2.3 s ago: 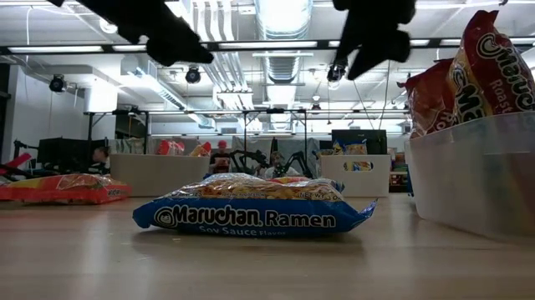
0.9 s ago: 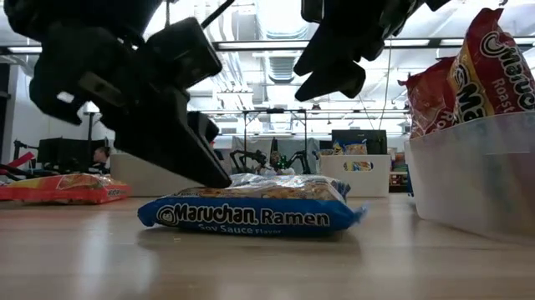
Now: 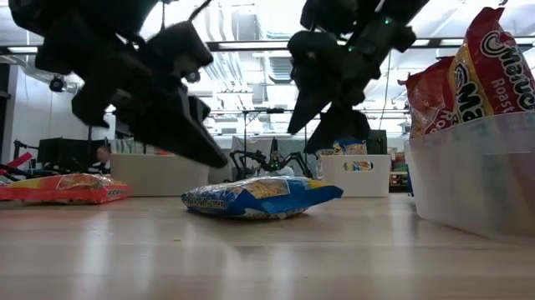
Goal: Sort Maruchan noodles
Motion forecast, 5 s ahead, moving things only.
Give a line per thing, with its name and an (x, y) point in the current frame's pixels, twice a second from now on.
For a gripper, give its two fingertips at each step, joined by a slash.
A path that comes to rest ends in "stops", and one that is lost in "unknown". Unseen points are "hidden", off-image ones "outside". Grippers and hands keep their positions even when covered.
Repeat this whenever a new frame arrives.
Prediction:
blue Maruchan ramen packet: (257, 197) (253, 196) (250, 194) (248, 192) (248, 187) (248, 181) (272, 118) (319, 94) (331, 116) (334, 137) (340, 146)
robot's left gripper: (224, 163)/(222, 163) (212, 200)/(210, 201) (207, 202)/(205, 202) (207, 202)/(205, 202) (207, 201)/(206, 202) (210, 188)/(209, 188) (204, 69)/(202, 68) (202, 32)/(201, 30) (211, 30)/(210, 29) stops
robot's right gripper: (293, 132)/(306, 150) (280, 158)/(294, 177) (268, 152)/(282, 172) (261, 165)/(275, 185) (243, 158)/(253, 182) (247, 166)/(248, 167) (262, 85)/(262, 86) (313, 65)/(313, 65) (332, 93)/(332, 93) (328, 119)/(328, 119) (348, 135)/(348, 135)

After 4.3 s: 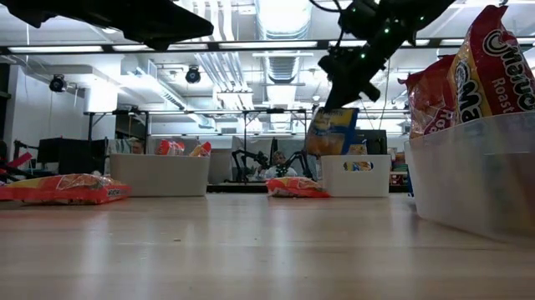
blue Maruchan ramen packet: (332, 133) (338, 142) (341, 148) (341, 149) (343, 156) (345, 163) stops
robot's left gripper: (211, 30)/(210, 29) (211, 32)/(209, 31) (211, 32)/(209, 31) (211, 32)/(209, 31) (210, 36)/(208, 34) (210, 36)/(208, 35) (214, 59)/(214, 57) (245, 71)/(246, 70) (271, 105)/(272, 105) (291, 148)/(293, 149) (289, 177)/(291, 178)
robot's right gripper: (326, 110)/(326, 110) (338, 132)/(338, 132) (363, 131)/(364, 131) (330, 111)/(330, 111) (345, 148)/(345, 148) (353, 154)/(353, 154) (347, 108)/(347, 108) (351, 99)/(351, 99) (356, 103)/(356, 103) stops

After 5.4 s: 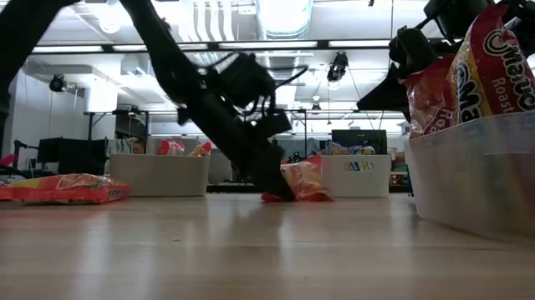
orange Maruchan ramen packet: (298, 182) (281, 190) (281, 191) (281, 191) (282, 192) (281, 189) (272, 173) (223, 120) (156, 107) (131, 134) (130, 149)
robot's left gripper: (286, 203)/(287, 204) (254, 138)/(252, 138) (256, 122)/(258, 118) (252, 171)/(275, 160) (257, 191)/(284, 181) (269, 190)/(284, 185) (274, 174)/(278, 173) (219, 97)/(221, 96) (154, 94)/(157, 95) (133, 124)/(135, 126) (132, 146)/(134, 148)
robot's right gripper: (358, 105)/(358, 105) (358, 105)/(358, 105) (357, 71)/(357, 71) (372, 47)/(372, 47) (373, 47)/(373, 47) (373, 49)/(373, 49) stops

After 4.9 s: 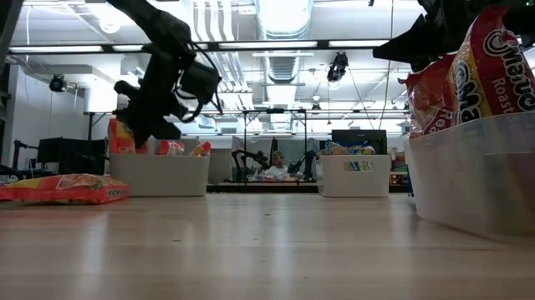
orange Maruchan ramen packet: (130, 147) (132, 157) (133, 157) (133, 157) (132, 163) stops
robot's left gripper: (132, 143)/(134, 145) (138, 157)/(140, 159) (145, 140)/(149, 145) (135, 119)/(141, 123) (125, 158)/(129, 160) (133, 135)/(136, 137) (127, 145)/(130, 147) (165, 94)/(167, 95) (201, 24)/(200, 24) (207, 17)/(206, 16) (207, 19)/(205, 18)
robot's right gripper: (373, 52)/(373, 52) (373, 52)/(373, 52) (373, 52)/(373, 52) (374, 55)/(374, 55) (374, 55)/(374, 55) (374, 55)/(374, 55) (374, 55)/(374, 55) (372, 61)/(372, 61) (394, 104)/(394, 104) (459, 116)/(464, 118) (477, 150)/(471, 154)

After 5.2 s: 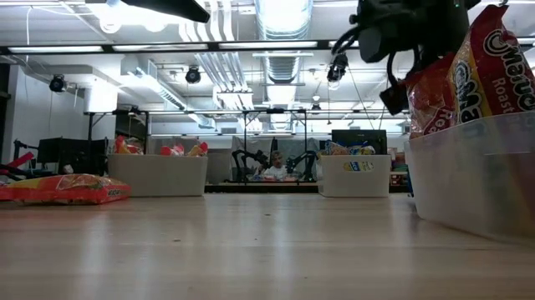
blue Maruchan ramen packet: (435, 182) (423, 170) (381, 122) (320, 87) (312, 111) (319, 128) (327, 141) (329, 147) (330, 148) stops
robot's left gripper: (207, 19)/(205, 19) (206, 21)/(204, 20) (205, 21)/(204, 21) (205, 22)/(204, 22) (195, 39)/(193, 39) (194, 41)/(192, 40) (194, 40)/(192, 40) (194, 41)/(192, 40) (192, 44)/(190, 44) stops
robot's right gripper: (471, 166)/(466, 165) (469, 179)/(469, 179) (396, 108)/(396, 108) (324, 78)/(324, 78) (316, 112)/(316, 112) (330, 115)/(330, 115) (335, 140)/(335, 140) (333, 139)/(336, 141) (335, 113)/(344, 116) (314, 130)/(314, 130) (319, 152)/(319, 152)

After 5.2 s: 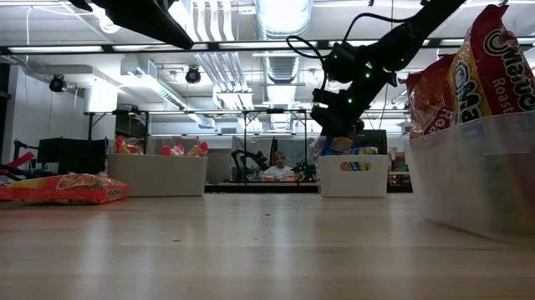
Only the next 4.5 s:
blue Maruchan ramen packet: (347, 164) (349, 165) (350, 165) (354, 165) stops
blue Maruchan ramen packet: (334, 150) (337, 150) (340, 150) (342, 150) (342, 150) (345, 151) stops
robot's right gripper: (320, 155)/(320, 155) (314, 116)/(314, 116) (328, 148)/(328, 148) (314, 147)/(314, 147) (314, 136)/(314, 136) (325, 139)/(325, 139) (332, 148)/(332, 148) (331, 163)/(331, 163) (331, 156)/(331, 156) (333, 134)/(333, 134)

